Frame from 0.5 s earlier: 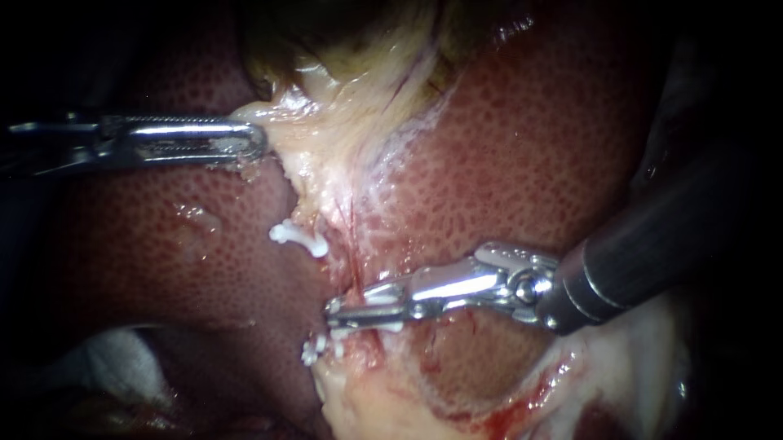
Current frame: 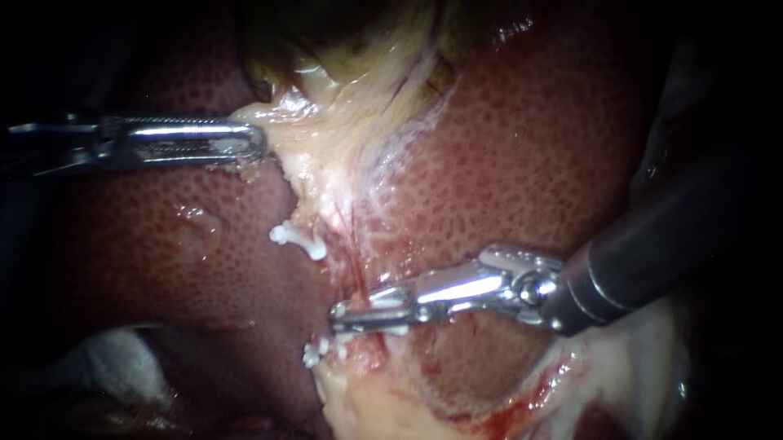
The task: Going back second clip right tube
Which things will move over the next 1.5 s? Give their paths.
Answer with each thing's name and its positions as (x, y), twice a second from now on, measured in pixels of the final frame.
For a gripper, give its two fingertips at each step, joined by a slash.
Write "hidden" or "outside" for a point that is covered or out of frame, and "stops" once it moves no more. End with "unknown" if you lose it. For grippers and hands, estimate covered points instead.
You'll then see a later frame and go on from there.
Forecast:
white surgical clip: (369, 307) (368, 291) stops
right gripper: (335, 307)/(333, 326) (353, 264)/(343, 315) (391, 248)/(387, 301) (465, 208)/(473, 273)

